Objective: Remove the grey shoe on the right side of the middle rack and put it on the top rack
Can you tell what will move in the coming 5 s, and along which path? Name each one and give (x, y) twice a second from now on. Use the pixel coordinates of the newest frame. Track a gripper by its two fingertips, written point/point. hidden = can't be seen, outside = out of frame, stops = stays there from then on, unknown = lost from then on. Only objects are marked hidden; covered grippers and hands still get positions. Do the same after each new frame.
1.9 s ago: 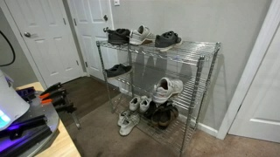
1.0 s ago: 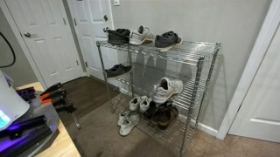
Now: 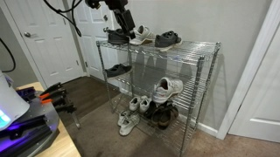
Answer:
gripper: (133, 38)/(126, 34) (137, 47)/(131, 42) (137, 48)/(131, 42) (146, 61)/(141, 55) (154, 70)/(148, 63) (169, 87)/(162, 78) (171, 90)/(163, 81) (170, 90)/(162, 81) (169, 93)/(161, 84) (168, 94)/(159, 86) (167, 95)/(158, 88)

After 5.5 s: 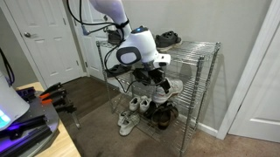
light grey sneaker with brown sole: (168, 90) (167, 90) (166, 90) (166, 90) (166, 90) (165, 91) (165, 91) (164, 94) (162, 98) (155, 101) (150, 101)
gripper: (167, 93)/(158, 86) (165, 91)/(157, 85) (165, 95)/(158, 88) (166, 95)/(160, 87) (170, 95)/(164, 86) (169, 98)/(165, 93) (165, 99)/(164, 97) (165, 102)/(164, 101) (162, 105)/(161, 104) (154, 107)/(153, 106) (143, 107)/(143, 106)

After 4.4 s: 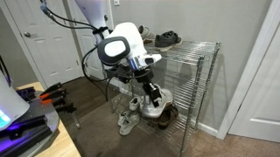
light grey sneaker with brown sole: (157, 101) (151, 101) (148, 100) (151, 87) (154, 73) (155, 62) (154, 54) (154, 52) (155, 52) (157, 51) (154, 37)
gripper: (157, 107)/(156, 106) (145, 108)/(144, 106) (134, 108)/(134, 107) (126, 105)/(127, 103) (136, 86)/(136, 84) (142, 72)/(142, 71) (140, 67)/(140, 66) (138, 65)/(138, 64) (139, 65)/(139, 64) (144, 64)/(144, 63) (144, 44)/(144, 43)

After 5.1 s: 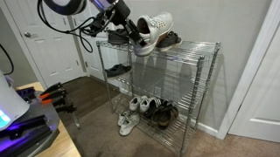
light grey sneaker with brown sole: (153, 33) (154, 34) (148, 25) (144, 25) (135, 23) (118, 17) (119, 15) (127, 18) (137, 23) (145, 27) (148, 33)
gripper: (144, 45)/(144, 44) (145, 50)/(145, 49) (140, 35)/(139, 34) (136, 30)/(135, 29) (129, 31)/(129, 30) (108, 19)/(108, 19) (107, 16)/(107, 16) (120, 14)/(120, 14) (130, 25)/(131, 25) (135, 32)/(135, 31) (138, 37)/(138, 36)

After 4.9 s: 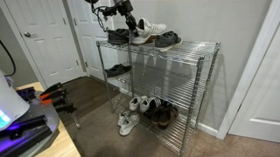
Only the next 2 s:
light grey sneaker with brown sole: (147, 32) (148, 35) (147, 37) stops
gripper: (137, 36)/(137, 35) (139, 39)/(139, 38) (141, 40)/(141, 39) (140, 36)/(142, 34) (139, 23)/(142, 19)

